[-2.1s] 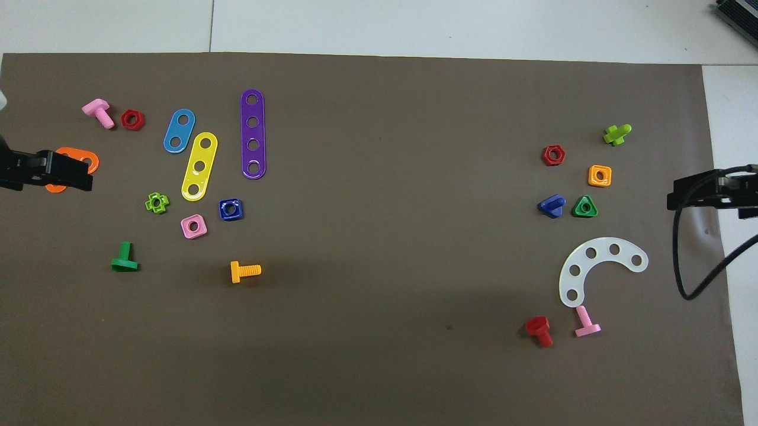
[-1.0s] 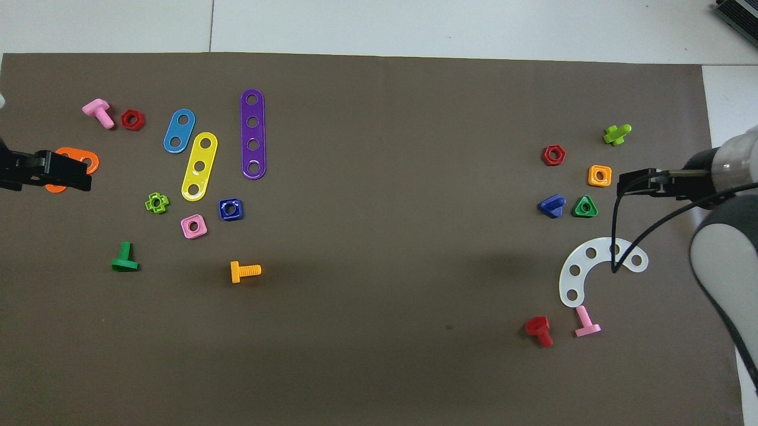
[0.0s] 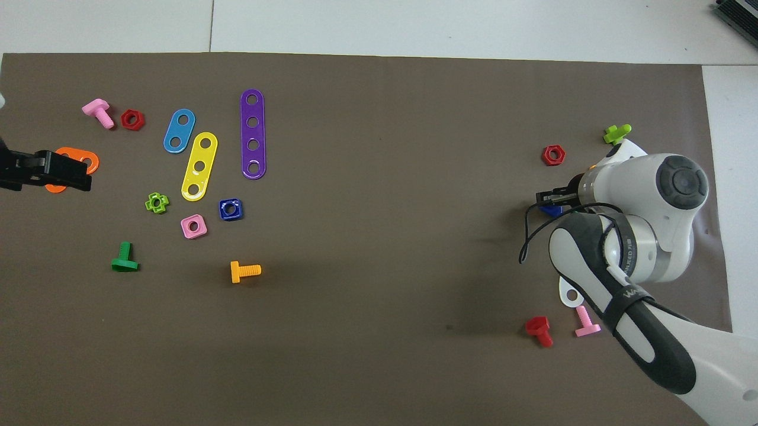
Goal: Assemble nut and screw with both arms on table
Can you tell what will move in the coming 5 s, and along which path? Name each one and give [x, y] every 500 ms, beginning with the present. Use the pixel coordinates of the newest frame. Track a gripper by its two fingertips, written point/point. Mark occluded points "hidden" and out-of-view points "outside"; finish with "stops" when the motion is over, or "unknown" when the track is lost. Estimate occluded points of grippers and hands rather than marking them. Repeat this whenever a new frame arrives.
blue triangular-head screw: [552, 206] [552, 206] [552, 206] [551, 206] [533, 181] [470, 153] [419, 149] hidden hidden hidden [378, 164]
robot's left gripper: [82, 182]/[16, 182] [82, 182]/[16, 182] [83, 182]/[16, 182] [83, 182]/[16, 182] [83, 182]/[16, 182] [83, 182]/[17, 182] [76, 183]/[10, 185] [81, 197]/[16, 199] [111, 200]/[50, 203] [130, 198]/[72, 201] [165, 184]/[114, 189]
robot's right gripper: [565, 194]/[540, 198] [562, 198]/[544, 201] [558, 200]/[547, 201] [556, 200]/[548, 201] [552, 178]/[543, 179] [478, 140]/[468, 138] [397, 148]/[387, 147] [378, 149]/[369, 148] [382, 154]/[373, 153] [389, 161]/[367, 158] [444, 133]/[398, 120]

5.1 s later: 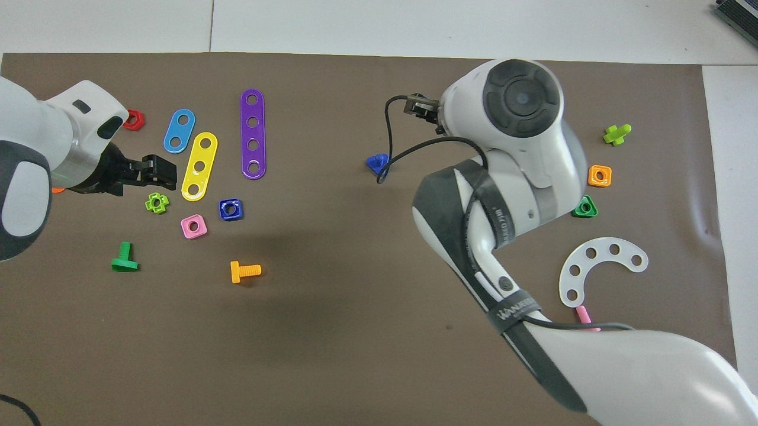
blue square nut: [231, 209] [231, 209] [231, 209] [231, 209] [231, 209] [230, 209] [255, 191] [294, 172] [348, 159] [374, 158] [383, 162]
robot's left gripper: [170, 182]/[120, 188] [209, 188]/[168, 197] [241, 193]/[207, 202] [245, 197]/[213, 205] [243, 204]/[214, 211] [239, 205]/[219, 210] [242, 185]/[221, 189] [310, 168]/[288, 171] [356, 154]/[335, 157] [385, 156]/[364, 158] [392, 160]/[370, 161]
robot's right gripper: [470, 127]/[423, 111] [616, 135]/[558, 119] [721, 179]/[658, 168] [753, 200]/[687, 193] [744, 203]/[679, 197] stops

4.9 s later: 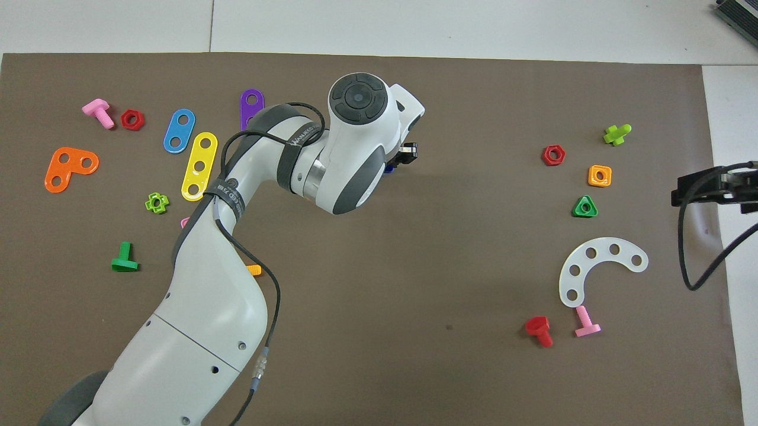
robot's left gripper: [393, 160]/[372, 161] [385, 157]/[365, 158] [387, 157]/[367, 158] [391, 158]/[370, 159] [389, 158]/[368, 159] [388, 158]/[368, 158] [390, 158]/[364, 159] [389, 156]/[353, 157] [312, 117]/[272, 124] [167, 128]/[122, 131] [130, 188]/[71, 191]

